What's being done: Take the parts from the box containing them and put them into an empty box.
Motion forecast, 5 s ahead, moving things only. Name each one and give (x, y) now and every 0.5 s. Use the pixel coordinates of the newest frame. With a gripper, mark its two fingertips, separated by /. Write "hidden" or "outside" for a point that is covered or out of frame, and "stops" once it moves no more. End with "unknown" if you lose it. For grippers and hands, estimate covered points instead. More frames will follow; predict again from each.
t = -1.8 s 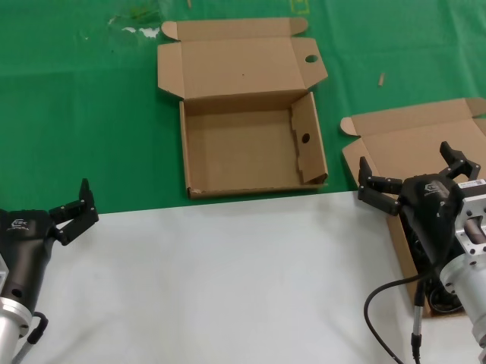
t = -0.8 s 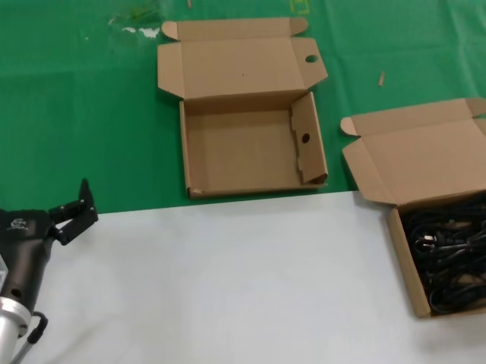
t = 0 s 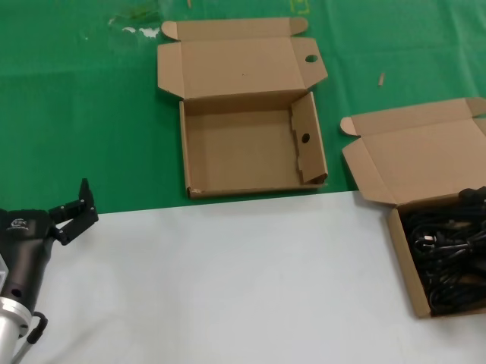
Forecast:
bundled black power cable: (458, 241) (458, 241) (457, 232) (459, 227) (438, 206) (352, 169) (266, 149) (260, 148) (241, 150) (236, 151) (236, 151)
right gripper: (468, 267)/(460, 195) (454, 259)/(446, 195) (454, 241)/(451, 215) (462, 236)/(460, 223) (434, 214)/(434, 202) (337, 174)/(338, 163) (251, 156)/(252, 146) (250, 159)/(248, 142) (256, 169)/(257, 130) (264, 178)/(266, 124) (269, 184)/(272, 121)

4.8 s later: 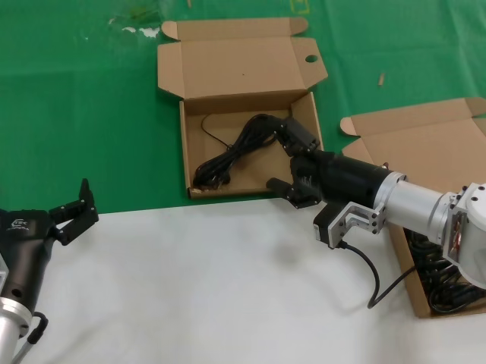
right gripper: (268, 184)/(271, 121) (271, 186)/(274, 121) (277, 187)/(283, 117) (288, 184)/(319, 115) (305, 177)/(359, 118) (333, 166)/(404, 130) (348, 162)/(428, 137) (356, 161)/(436, 141) (361, 160)/(443, 143) stops

